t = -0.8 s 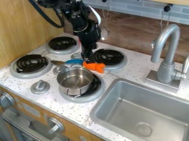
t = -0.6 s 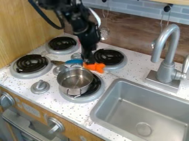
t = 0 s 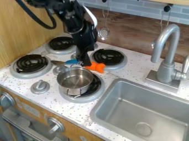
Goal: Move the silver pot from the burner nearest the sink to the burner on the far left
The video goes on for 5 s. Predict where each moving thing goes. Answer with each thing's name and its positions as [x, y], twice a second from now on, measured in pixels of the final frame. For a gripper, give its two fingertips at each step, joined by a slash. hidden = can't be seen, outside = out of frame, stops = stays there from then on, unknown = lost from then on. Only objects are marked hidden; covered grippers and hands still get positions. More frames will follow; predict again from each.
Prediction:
silver pot: [75, 81] [75, 81] [75, 81] [75, 81] [75, 81] [75, 81] [76, 80] [77, 76] [61, 59] [50, 57] [39, 54]
black robot gripper: [87, 66]/[80, 60] [81, 74]/[73, 68] [84, 78]/[74, 69] [87, 82]/[76, 70] [88, 88]/[77, 76] [89, 94]/[79, 83] [87, 94]/[82, 87] [85, 91]/[82, 87] [70, 74]/[68, 70] [58, 70]/[56, 66] [46, 66]/[44, 62]

